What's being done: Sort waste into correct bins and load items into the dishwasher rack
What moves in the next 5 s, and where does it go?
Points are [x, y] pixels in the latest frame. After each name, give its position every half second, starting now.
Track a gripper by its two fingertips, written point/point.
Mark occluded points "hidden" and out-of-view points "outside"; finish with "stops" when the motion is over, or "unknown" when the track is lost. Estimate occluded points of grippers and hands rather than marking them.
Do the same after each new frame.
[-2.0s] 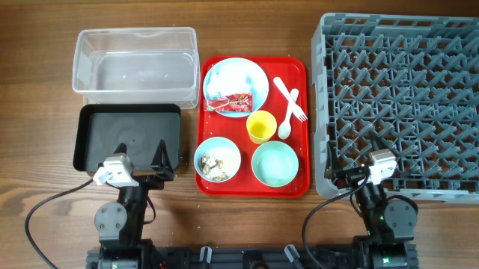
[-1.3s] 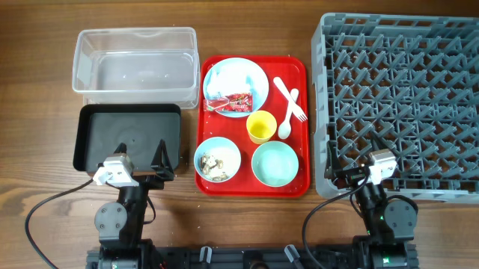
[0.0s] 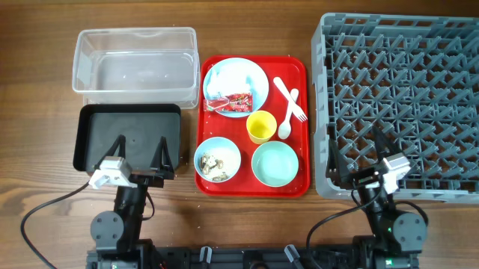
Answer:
red snack wrapper: [228, 103] [228, 103] [228, 103] [228, 103] [228, 103] [229, 102] [230, 101] [224, 97] [191, 83] [158, 70] [167, 70]
crumpled white napkin: [229, 81] [229, 81] [229, 81] [229, 81] [229, 81] hidden hidden hidden hidden [135, 67] [132, 73]
robot's left gripper: [124, 135]/[162, 137] [113, 112]/[159, 121] [165, 44]/[206, 60] [206, 58]/[234, 75] [224, 63]/[245, 90] [224, 72]/[242, 98] [232, 78]/[247, 99] [241, 91]/[241, 91] [236, 68]/[236, 68] [150, 37]/[154, 36] [133, 58]/[167, 49]
robot's right gripper: [332, 139]/[373, 126] [334, 112]/[379, 90] [321, 95]/[360, 72] [313, 108]/[347, 91] [309, 110]/[341, 97] [308, 112]/[340, 99] [308, 115]/[340, 103] stops

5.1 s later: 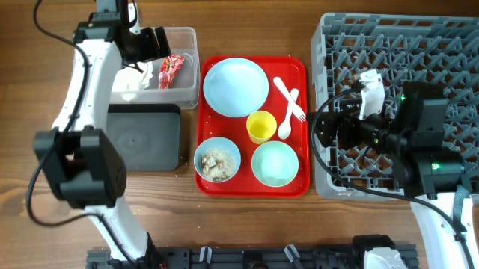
yellow cup: [261, 126] [261, 126] [261, 126] [261, 126] [263, 126] [264, 110] [265, 98] [269, 95] [271, 91] [323, 94] [357, 130]
robot's left gripper: [137, 57]/[170, 48] [196, 83]/[232, 80] [234, 115]/[265, 118] [241, 127]/[259, 128] [252, 126]/[252, 126] [241, 94]/[242, 94] [249, 92]/[249, 92] [262, 101]/[262, 101] [262, 103]/[262, 98] [259, 105]/[263, 98] [233, 115]/[249, 110]
robot's right gripper: [308, 116]/[340, 104] [308, 115]/[340, 105] [308, 115]/[340, 105] [308, 117]/[340, 107] [309, 117]/[341, 109] [292, 106]/[313, 94] [288, 109]/[291, 88] [272, 110]/[274, 92] [268, 105]/[272, 90] [328, 93]/[339, 95] [364, 137]/[386, 150]

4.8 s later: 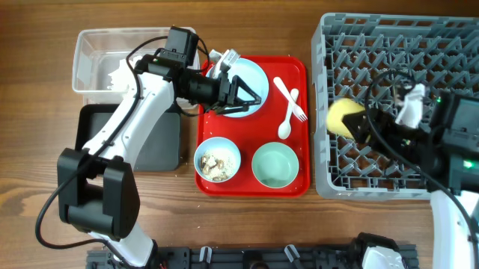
yellow cup: [347, 118] [372, 149] [347, 158] stops
light blue bowl: [217, 159] [217, 159] [217, 159] [217, 159] [217, 159] [217, 159] [217, 159] [217, 159] [214, 157] [211, 155] [210, 151]
rice and food scraps: [216, 164] [216, 164] [216, 164] [216, 164] [216, 164] [216, 164] [216, 164] [216, 164] [214, 163] [211, 161] [210, 155]
robot's left gripper: [248, 108]/[259, 102] [218, 118]/[238, 114] [215, 117]/[236, 114] [215, 117]/[236, 114] [215, 117]/[236, 114] [210, 102]/[232, 100] [209, 121]/[229, 119] [227, 142]/[242, 139] [226, 150]/[237, 147] [231, 148]/[232, 148] [231, 144]/[231, 144]
robot's right gripper: [348, 122]/[366, 132] [367, 143]/[390, 156] [338, 151]/[363, 160] [338, 153]/[368, 163] [338, 150]/[370, 160] [324, 115]/[356, 119] [304, 115]/[339, 120] [312, 112]/[347, 118] stops

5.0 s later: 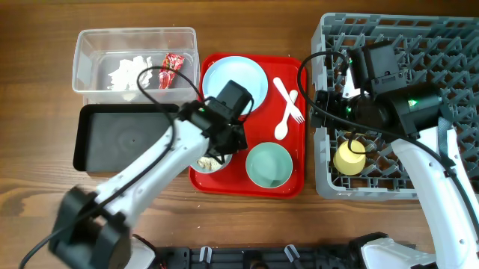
light blue bowl: [210, 151] [166, 137] [149, 130] [144, 123] [137, 113] [139, 112] [141, 115] [160, 121] [207, 131] [222, 141] [219, 144]
rice and food scraps: [210, 155] [164, 142] [142, 140] [133, 145] [126, 144] stops
robot's left gripper: [231, 144]/[231, 144] [184, 124]/[185, 124] [157, 116]/[157, 116] [138, 109]/[138, 109] [128, 97]/[128, 97] [127, 96]/[127, 96] [128, 99]/[127, 99] [158, 103]/[158, 103] [231, 127]/[231, 127] [241, 141]/[241, 141] [235, 146]/[245, 147]

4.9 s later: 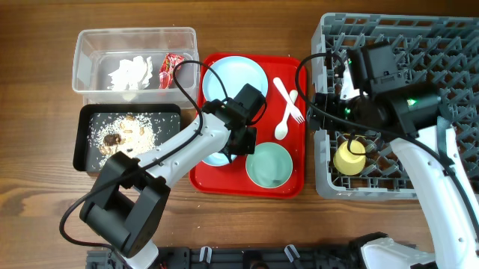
mint green bowl: [269, 165] [269, 165] [269, 165] [269, 160] [292, 126] [329, 79] [339, 64] [348, 49] [344, 54] [339, 62] [339, 62]
robot's left gripper: [239, 147]/[242, 148] [209, 118]/[236, 116] [152, 96]/[184, 83] [147, 98]/[184, 82] stops
robot's right gripper: [309, 116]/[344, 120] [281, 128]/[312, 128] [273, 150]/[295, 147] [287, 158]/[287, 158] [304, 121]/[305, 121] [382, 54]/[382, 55] [382, 36]/[383, 36] [370, 39]/[373, 38] [328, 40]/[351, 33] [296, 57]/[322, 44] [238, 117]/[264, 113]

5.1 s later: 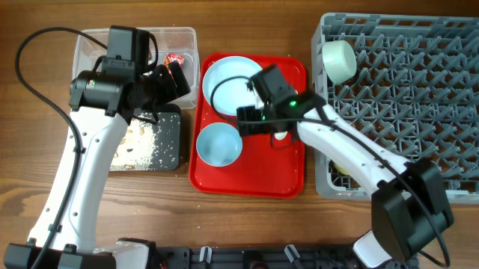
light blue bowl: [219, 144] [219, 144] [240, 137] [350, 96] [384, 88] [373, 93] [369, 95] [365, 97] [349, 116] hidden [347, 117]
robot's right gripper: [238, 127]/[261, 125] [240, 142]/[252, 144] [262, 142]/[263, 142] [393, 109]/[394, 110] [392, 91]/[392, 91] [384, 91]/[384, 91] [373, 91]/[374, 91] [347, 102]/[369, 88] [308, 103]/[336, 86] [253, 81]/[278, 81] [257, 102]/[272, 109]

